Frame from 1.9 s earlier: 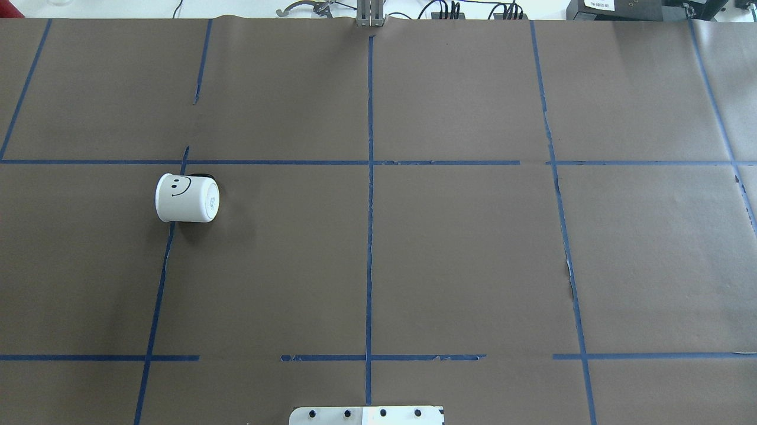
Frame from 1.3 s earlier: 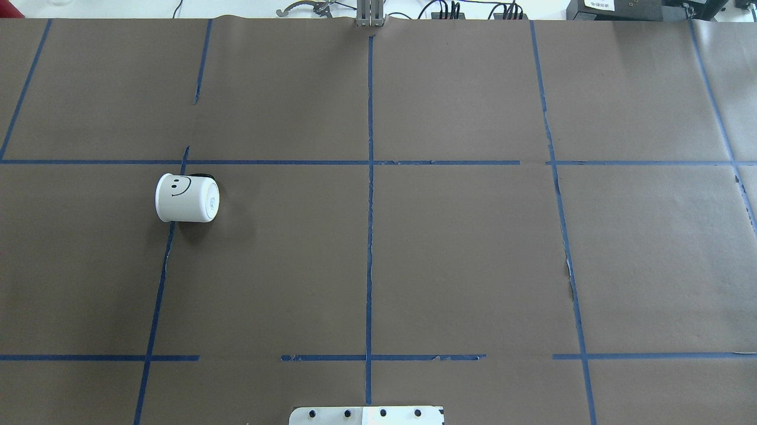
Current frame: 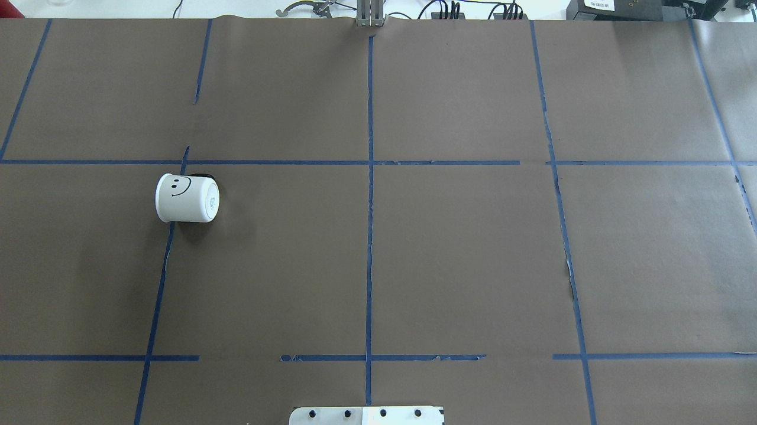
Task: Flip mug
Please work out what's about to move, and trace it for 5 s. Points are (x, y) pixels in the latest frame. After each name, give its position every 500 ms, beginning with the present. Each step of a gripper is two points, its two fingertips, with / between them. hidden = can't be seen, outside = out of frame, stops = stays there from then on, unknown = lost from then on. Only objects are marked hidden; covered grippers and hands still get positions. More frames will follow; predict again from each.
robot's left gripper: outside outside/(7, 122) (24, 154)/(47, 127) (76, 154)/(86, 122) (87, 166)/(86, 137) (112, 174)/(114, 155) (135, 174)/(140, 159) (146, 181)/(151, 166) (154, 187)/(160, 171) (169, 195)/(175, 179) (177, 198)/(183, 184)

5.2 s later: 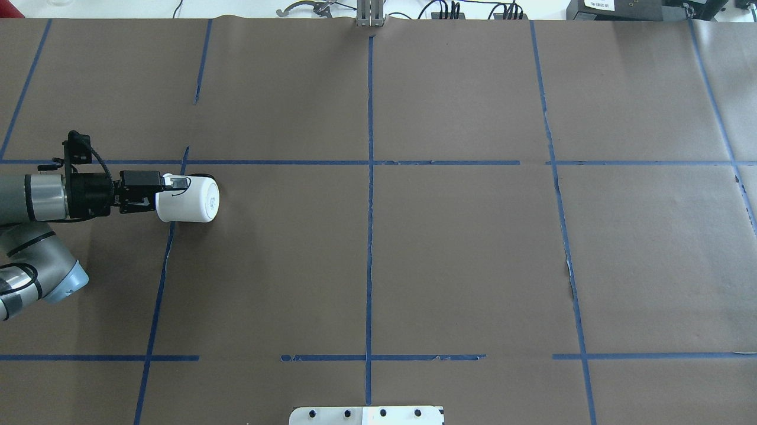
white smiley mug: (187, 198) (187, 197) (189, 190) (221, 170) (300, 146) (343, 167) (363, 194) (364, 207) (365, 214) stops
robot's left gripper: (182, 196)/(186, 186) (187, 189)/(187, 187) (192, 177)/(192, 176) (248, 138)/(249, 137) (325, 129)/(327, 128) (375, 164)/(378, 162) (380, 193)/(383, 193) (382, 210)/(385, 209) (385, 216)/(388, 216) (385, 217)/(388, 217) (367, 213)/(407, 212)

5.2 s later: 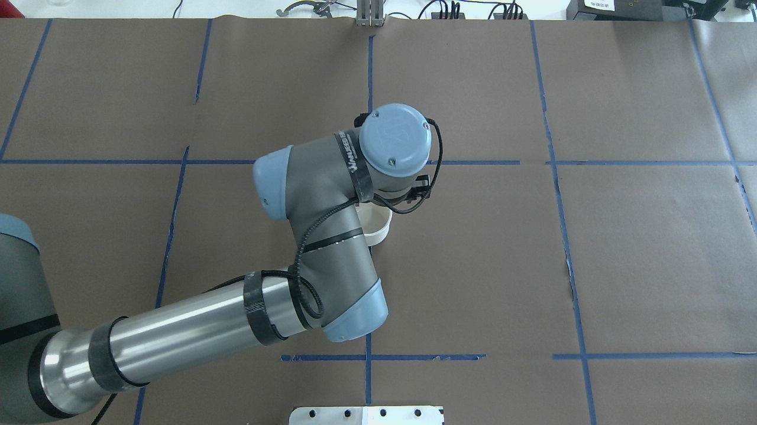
robot's left gripper: (357, 202)/(403, 200) (269, 135)/(324, 137) (73, 65)/(134, 78) outside outside outside outside outside outside outside outside

